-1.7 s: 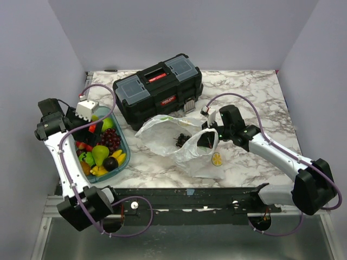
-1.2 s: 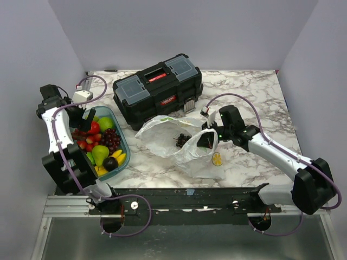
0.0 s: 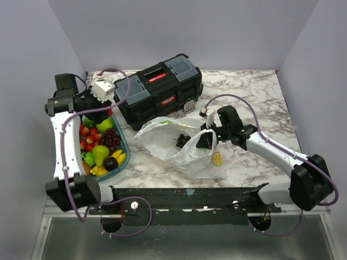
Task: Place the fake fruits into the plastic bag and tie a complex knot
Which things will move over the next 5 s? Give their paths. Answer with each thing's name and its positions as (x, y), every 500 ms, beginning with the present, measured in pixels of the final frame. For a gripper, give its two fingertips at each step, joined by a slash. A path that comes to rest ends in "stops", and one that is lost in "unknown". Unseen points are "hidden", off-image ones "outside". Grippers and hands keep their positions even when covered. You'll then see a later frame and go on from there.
red-orange pear: (107, 113) hidden hidden (175, 139) (171, 139) stops
robot's left gripper: (100, 108)/(108, 116) (169, 135)/(170, 147) (178, 130)/(178, 143) (180, 119)/(182, 140) (145, 106)/(154, 124) (82, 156)/(102, 162) (75, 165)/(94, 173) (78, 163)/(90, 168) (71, 150)/(89, 157) (79, 165)/(95, 171) (79, 151)/(90, 155)

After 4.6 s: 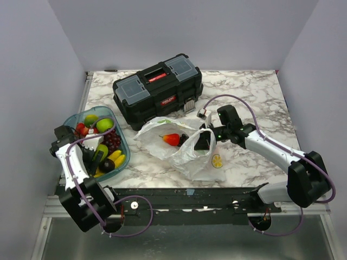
white plastic bag with lemon print: (184, 149) (184, 149) (185, 149) (187, 149) (189, 147) (189, 147) (190, 146) (190, 146) (191, 146) (192, 144) (194, 137)
robot's left gripper: (81, 168)/(95, 173) (82, 143)/(93, 147) (154, 131)/(155, 144) (178, 127)/(177, 138) (173, 116)/(174, 134) (181, 115)/(183, 133) (202, 116)/(203, 131) (199, 117)/(200, 125) (201, 120)/(201, 120) (197, 112)/(197, 112) (200, 104)/(200, 104)
robot's right gripper: (194, 148)/(194, 148) (194, 149)/(194, 148) (193, 147)/(193, 147) (192, 146)/(193, 146) (193, 144)/(193, 143) (192, 141)/(192, 141) (191, 140)/(191, 140) (191, 140)/(191, 140) (191, 140)/(191, 139) (189, 124)/(198, 116) (217, 95)/(233, 86)

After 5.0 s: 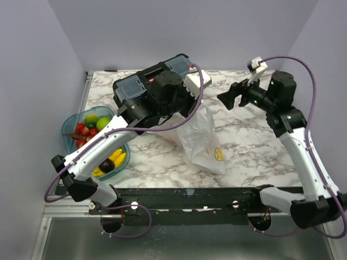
white plastic bag with lemon print: (194, 136) (194, 130) (195, 125) (196, 125) (195, 129) (195, 131) (194, 127) (187, 137) (184, 141) (183, 142) (188, 143)
robot's left gripper: (200, 103)/(200, 103) (205, 90)/(205, 90) (206, 87)/(206, 87) (206, 85)/(208, 85) (132, 89)/(146, 104) (130, 120)/(142, 128) (144, 113)/(144, 113) (140, 98)/(140, 99) (131, 116)/(137, 120) (157, 91)/(166, 117) (188, 128)/(192, 145)
robot's right gripper: (217, 95)/(233, 86) (214, 101)/(228, 88) (193, 97)/(210, 84) (197, 100)/(197, 100) (201, 112)/(201, 112) (201, 115)/(202, 114) (207, 105)/(207, 105) (211, 102)/(211, 102) (207, 116)/(207, 116) (204, 113)/(204, 113) (204, 114)/(204, 113)

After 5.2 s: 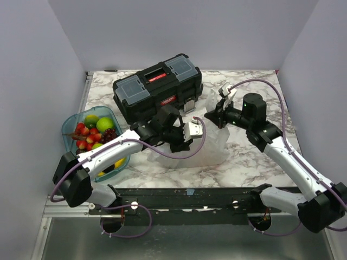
white plastic bag with lemon print: (191, 143) (192, 148) (188, 149) (182, 149) (182, 150) (180, 153) (180, 153) (181, 148) (182, 145) (186, 146) (186, 146)
robot's left gripper: (189, 146)/(190, 149) (186, 150)/(186, 150) (189, 119)/(190, 136) (190, 107)/(188, 129) (197, 105)/(191, 126) (199, 117)/(194, 129) (194, 122)/(194, 122) (196, 105)/(196, 105) (190, 99)/(190, 99) (188, 98)/(188, 98) (170, 82)/(180, 93)
robot's right gripper: (205, 114)/(206, 114) (203, 128)/(203, 128) (202, 126)/(203, 125) (201, 128)/(201, 127) (198, 138)/(197, 137) (196, 141)/(196, 140) (196, 144)/(196, 129) (194, 115)/(206, 101) (193, 123)/(195, 121) (197, 132)/(197, 131) (199, 134)/(200, 134)

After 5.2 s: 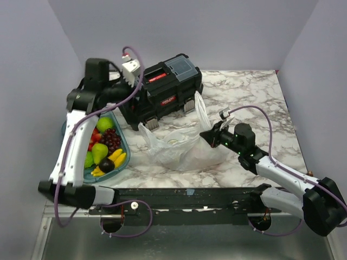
robot's left gripper: (145, 95)/(157, 107) (137, 124)/(151, 127) (149, 126)/(150, 126) (149, 118)/(149, 118) (154, 118)/(154, 118) (155, 116)/(155, 116) (156, 114)/(156, 114) (153, 110)/(153, 110) (145, 110)/(145, 110) (145, 103)/(145, 103) (148, 100)/(148, 100)
robot's right gripper: (200, 133)/(200, 133) (200, 134)/(200, 134) (200, 135)/(200, 135) (200, 134)/(201, 134) (197, 121)/(210, 108) (168, 133)/(173, 113) (152, 135)/(155, 116) (166, 149)/(166, 149) (169, 147)/(169, 146) (158, 133)/(166, 119) (140, 119)/(154, 110)

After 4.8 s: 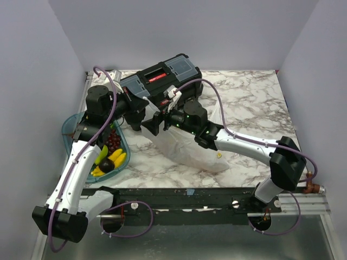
white plastic bag with lemon print: (187, 142) (188, 144) (190, 141) (191, 138) (191, 139) (192, 138) (193, 137) (194, 137) (195, 138) (189, 144) (188, 145)
robot's left gripper: (148, 101)/(148, 101) (147, 103)/(147, 103) (145, 108)/(145, 108) (139, 113)/(153, 122) (154, 132)/(165, 132) (162, 122)/(162, 122) (162, 122)/(162, 122) (155, 122)/(155, 122) (153, 127)/(153, 127) (147, 119)/(149, 120) (127, 101)/(146, 110)
robot's right gripper: (142, 122)/(154, 110) (150, 121)/(153, 119) (159, 136)/(159, 136) (160, 143)/(161, 143) (159, 142)/(159, 141) (152, 138)/(165, 123) (151, 133)/(164, 123) (165, 137)/(165, 137) (164, 140)/(165, 139) (161, 141)/(172, 123) (199, 123)/(215, 116)

